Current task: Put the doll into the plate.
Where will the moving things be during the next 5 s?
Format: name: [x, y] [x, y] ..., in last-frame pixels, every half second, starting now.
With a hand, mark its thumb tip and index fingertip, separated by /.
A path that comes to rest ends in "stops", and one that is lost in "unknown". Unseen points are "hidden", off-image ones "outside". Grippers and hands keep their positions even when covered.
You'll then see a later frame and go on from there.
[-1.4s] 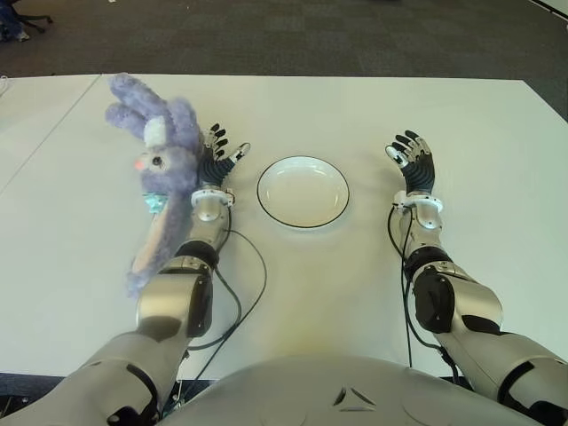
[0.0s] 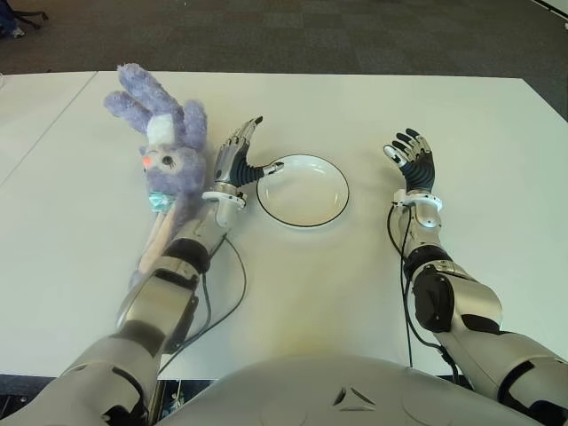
left robot hand: [282, 164]/[262, 117] [283, 160]/[263, 109] [284, 155]/[264, 101] [278, 147]/[254, 90] [267, 136]/[236, 78] [256, 124]/[218, 66] [239, 118]/[198, 65] [218, 114]/[178, 71] [208, 117]/[168, 82] [215, 130]/[178, 99] [228, 146]/[191, 116]

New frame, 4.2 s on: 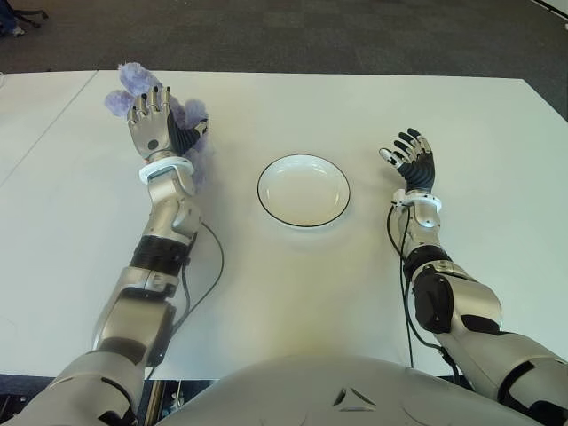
purple plush rabbit doll: [166, 160] [172, 163] [177, 167] [181, 170] [183, 170] [182, 169] [182, 167] [182, 167] [181, 166] [181, 166] [183, 161]
left robot hand: [207, 121]/[168, 87] [221, 136]/[185, 107] [232, 153]/[196, 122] [243, 170]/[207, 137] [244, 176]/[207, 142] [237, 174]/[201, 140] [230, 173]/[195, 139] [222, 170]/[180, 139] [213, 168]/[163, 139] [208, 167]/[152, 140] [213, 155]/[163, 130]

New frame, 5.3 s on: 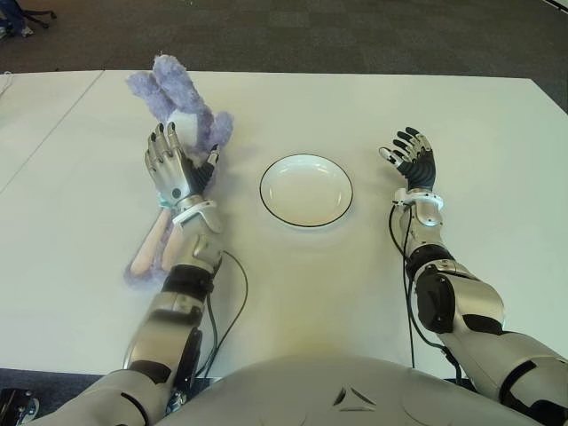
purple plush rabbit doll: [185, 158] [189, 154] [193, 150] [196, 148] [197, 149] [194, 151] [193, 150] [193, 150] [198, 149] [205, 145] [215, 136]
left robot hand: [217, 146]/[171, 122] [223, 146]/[180, 123] [229, 146]/[189, 124] [232, 147]/[197, 126] [221, 148]/[200, 130] [211, 145]/[196, 131] [207, 143]/[193, 131] [205, 142]/[192, 131] [209, 141]/[196, 128] [217, 138]/[204, 123] [226, 130]/[217, 111]

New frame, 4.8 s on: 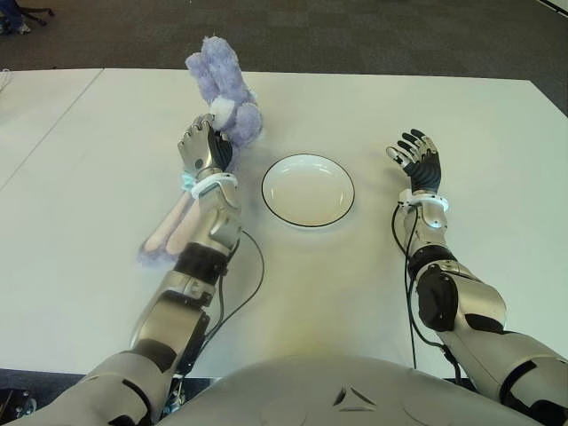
purple plush rabbit doll: [212, 140] [218, 130] [223, 121] [229, 130] [230, 146] [228, 150] [227, 153] [227, 153] [227, 153] [227, 153] [231, 148]
left robot hand: [224, 134]/[213, 116] [230, 124]/[222, 103] [238, 112]/[233, 89] [248, 101]/[247, 76] [264, 103]/[268, 78] [281, 108]/[288, 82] [299, 124]/[311, 99] [281, 130]/[280, 104] [266, 146]/[237, 93] [240, 151]/[207, 106] [239, 155]/[210, 116]

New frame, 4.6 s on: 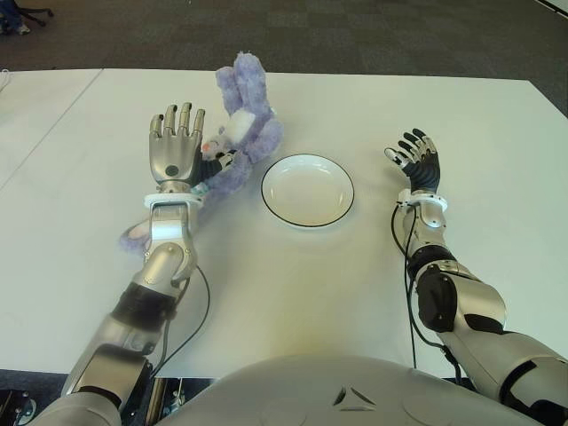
purple plush rabbit doll: [227, 153] [233, 147] [238, 142] [253, 136] [269, 140] [275, 143] [272, 142] [268, 139] [265, 134] [264, 114] [271, 89]
white plate with dark rim: [308, 190] [308, 190] [308, 190] [309, 191] [316, 197] [320, 202] stops
left robot hand: [234, 153]/[201, 109] [240, 156]/[212, 118] [246, 160]/[222, 127] [266, 160]/[241, 127] [280, 168]/[258, 133] [285, 167]/[263, 136] [281, 163]/[258, 137] [275, 158]/[251, 137] [271, 153]/[248, 131] [267, 135]/[248, 102] [271, 117]/[256, 71]

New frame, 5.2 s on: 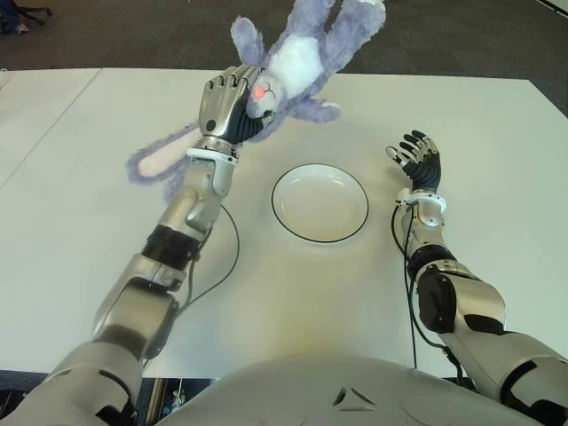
purple plush rabbit doll: [273, 87] [292, 103] [310, 119] [341, 153] [354, 176] [350, 177] [347, 178] [342, 176] [334, 173] [328, 170] [324, 169]
left robot hand: [273, 115]/[259, 68] [286, 130]/[276, 81] [298, 145]/[294, 94] [325, 180]/[325, 133] [337, 201]/[342, 156] [335, 201]/[337, 158] [332, 202]/[331, 161] [328, 201]/[327, 161] [323, 198]/[319, 158] [321, 197]/[313, 157] [322, 197]/[307, 155]

